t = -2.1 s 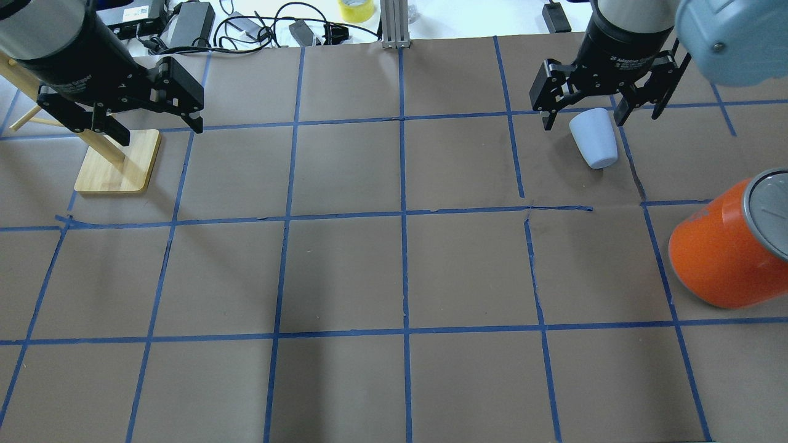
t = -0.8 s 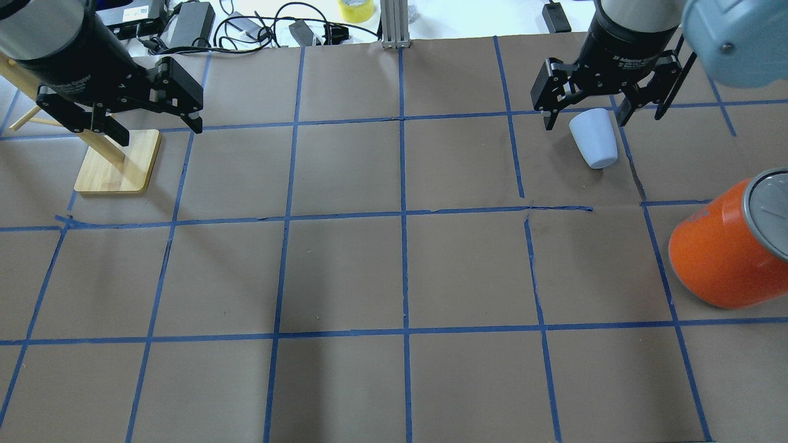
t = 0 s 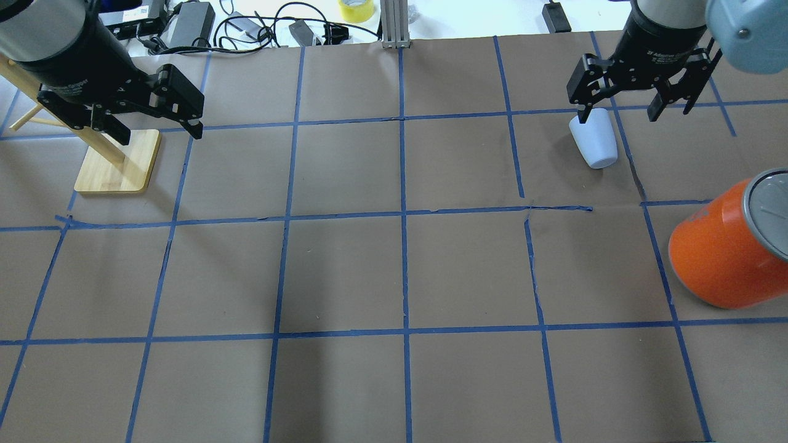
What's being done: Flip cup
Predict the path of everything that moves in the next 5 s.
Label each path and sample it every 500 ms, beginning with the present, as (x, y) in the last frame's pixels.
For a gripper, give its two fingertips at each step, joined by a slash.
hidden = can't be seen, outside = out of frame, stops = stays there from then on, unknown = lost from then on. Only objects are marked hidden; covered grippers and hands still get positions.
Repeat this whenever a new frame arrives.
pale blue cup: (595, 138) (595, 138) (595, 138) (595, 138) (595, 138) (595, 137) (569, 107) (495, 100) (448, 122) (408, 149) (368, 177)
robot's right gripper: (585, 117)/(649, 116) (607, 111)/(660, 107) (589, 124)/(634, 120) (580, 139)/(622, 135) (576, 146)/(617, 142) (575, 146)/(612, 143) (553, 117)/(586, 113) (477, 108)/(509, 96) (403, 132)/(432, 113) (371, 175)/(381, 142) (365, 198)/(366, 165)

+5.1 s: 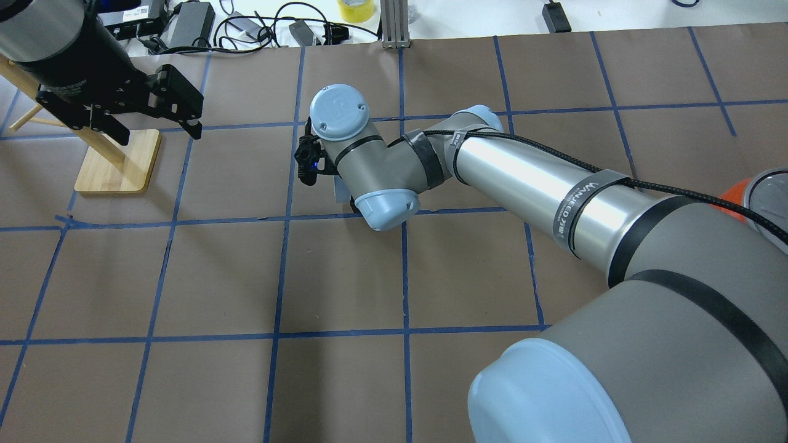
pale blue cup: (359, 182) (357, 190) (357, 190) (357, 190) (357, 190) (357, 190) (357, 190) (357, 190) (357, 190) (356, 190) (323, 165)
robot's left gripper: (131, 140)/(196, 133) (131, 140)/(196, 133) (131, 140)/(197, 133) (132, 140)/(197, 133) (155, 166)/(211, 154) (211, 193)/(252, 175) (270, 178)/(298, 155) (311, 175)/(327, 147) (335, 187)/(344, 167) (345, 182)/(348, 177) (338, 134)/(339, 132)
robot's right gripper: (365, 201)/(365, 169) (364, 208)/(363, 176) (363, 209)/(362, 170) (363, 185)/(365, 142) (436, 126)/(459, 85) (520, 102)/(572, 80) (550, 115)/(616, 109) (537, 121)/(600, 120) stops

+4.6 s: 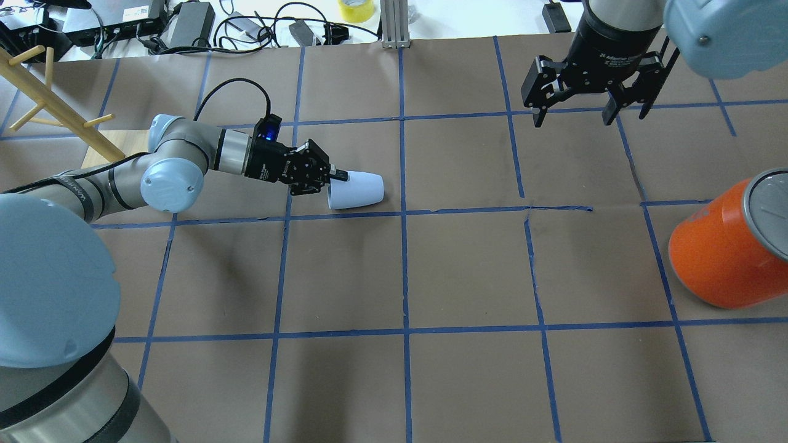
pale blue cup: (356, 190) (319, 162) (282, 134) (244, 129) (223, 139) stops
robot's left gripper: (346, 180)/(347, 176) (336, 127)/(337, 125) (297, 100)/(299, 99) (249, 123)/(251, 123) (237, 138)/(240, 138) (223, 139)/(243, 142) (192, 117)/(239, 122) (177, 119)/(233, 124) (163, 134)/(224, 140) (157, 119)/(222, 119) (163, 127)/(227, 129)

